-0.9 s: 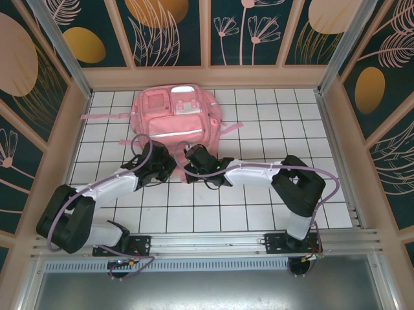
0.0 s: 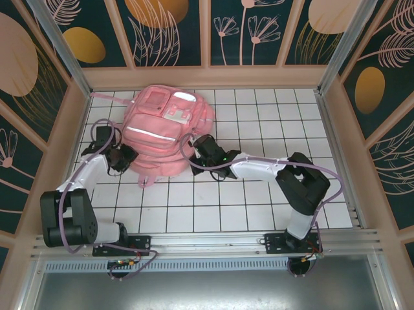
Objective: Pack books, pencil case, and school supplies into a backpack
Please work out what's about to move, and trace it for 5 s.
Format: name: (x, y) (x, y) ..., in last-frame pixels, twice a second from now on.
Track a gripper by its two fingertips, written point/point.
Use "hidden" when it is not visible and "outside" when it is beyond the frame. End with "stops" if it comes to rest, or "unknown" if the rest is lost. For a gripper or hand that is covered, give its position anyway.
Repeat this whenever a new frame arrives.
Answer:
robot's left gripper: (133, 159)/(136, 155) (140, 161)/(145, 153) (174, 171)/(180, 162) (177, 163)/(177, 163) (152, 159)/(152, 158) (161, 167)/(168, 157) (170, 170)/(178, 158) (173, 164)/(173, 164) (159, 166)/(159, 166) (154, 171)/(158, 166) (164, 173)/(172, 162)
robot's right gripper: (193, 160)/(193, 160) (189, 164)/(189, 164) (189, 164)/(189, 164) (190, 164)/(190, 163) (206, 150)/(207, 149) (201, 153)/(201, 153) (181, 167)/(181, 167) (182, 168)/(183, 168) (203, 152)/(203, 152) (214, 138)/(214, 138) (204, 146)/(205, 146)

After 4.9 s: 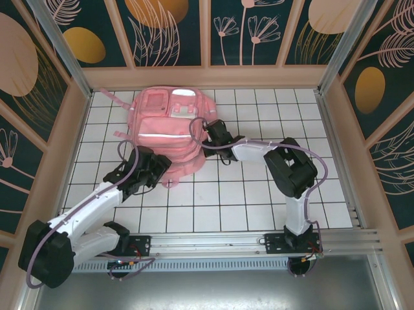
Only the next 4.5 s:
pink backpack: (171, 131) (159, 134) (157, 135) (155, 135) (153, 135) (161, 134) (169, 132) (174, 132) stops
robot's left gripper: (162, 173)/(169, 162) (165, 175)/(172, 161) (155, 177)/(161, 164) (154, 170)/(154, 170) (153, 167)/(153, 167) (176, 160)/(176, 160) (206, 148)/(215, 138) (144, 128)/(164, 114) (96, 157)/(117, 145) (100, 146)/(122, 137)
robot's right gripper: (208, 144)/(208, 144) (176, 165)/(177, 165) (169, 170)/(169, 170) (172, 170)/(172, 170) (190, 155)/(191, 155) (205, 143)/(214, 141) (241, 125)/(261, 126) (269, 132)/(293, 136) (288, 140)/(311, 147) (286, 138)/(309, 143)

